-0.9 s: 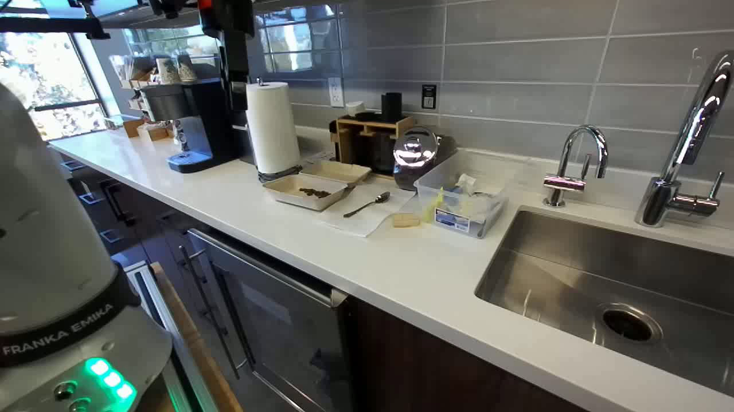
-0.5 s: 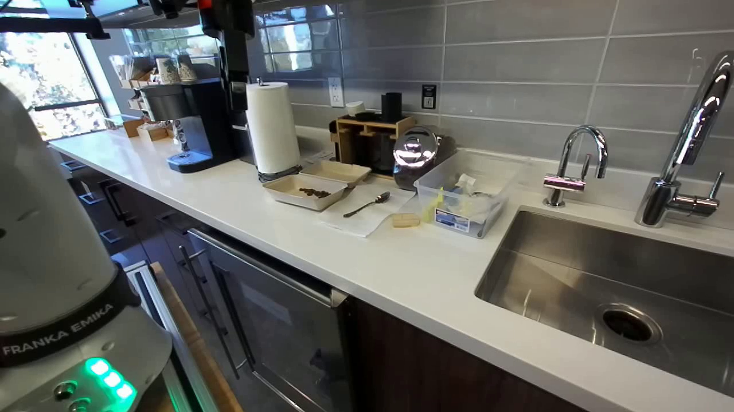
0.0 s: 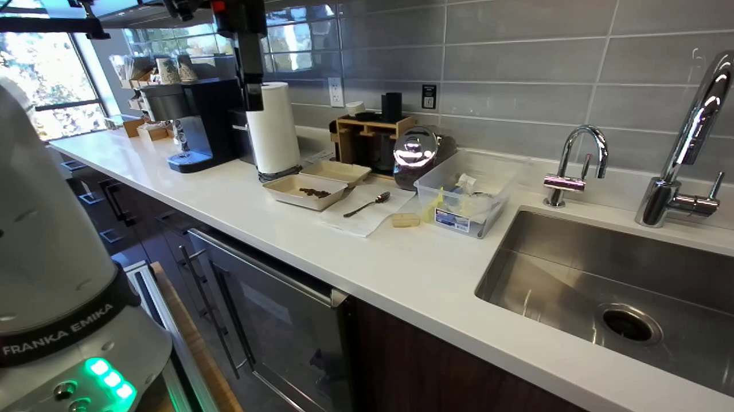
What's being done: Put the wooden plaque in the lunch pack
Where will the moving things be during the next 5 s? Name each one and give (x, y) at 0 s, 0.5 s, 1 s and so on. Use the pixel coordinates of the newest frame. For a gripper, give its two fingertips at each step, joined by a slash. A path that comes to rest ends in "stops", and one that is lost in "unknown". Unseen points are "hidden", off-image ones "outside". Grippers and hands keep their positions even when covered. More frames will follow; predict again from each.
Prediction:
small wooden plaque: (406, 220) (406, 220) (406, 220) (406, 220) (406, 220) (406, 220) (406, 220) (406, 221) (407, 217) (396, 213) (384, 208)
gripper: (257, 111)/(252, 112) (320, 137)/(313, 128) (357, 168)/(347, 159) (373, 187)/(366, 178) (379, 199)/(371, 188) (387, 202)/(380, 189) (403, 218)/(396, 203) (412, 227)/(406, 211) (413, 223)/(409, 211) (415, 228)/(412, 217) (390, 213)/(383, 203)

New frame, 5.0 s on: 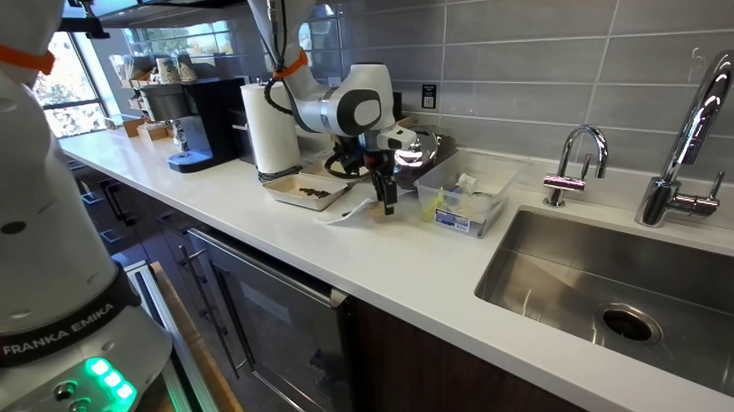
small wooden plaque: (384, 208) (369, 178) (361, 169) (345, 163) (345, 166) (345, 170) (347, 172) stops
gripper: (390, 213)/(383, 203) (384, 179)/(373, 170) (373, 171)/(360, 163) (355, 164)/(342, 157) (352, 160)/(338, 156) (358, 167)/(344, 163) (363, 173)/(349, 168) (361, 175)/(348, 171) (362, 171)/(345, 167) (360, 165)/(342, 160) (351, 171)/(332, 164)

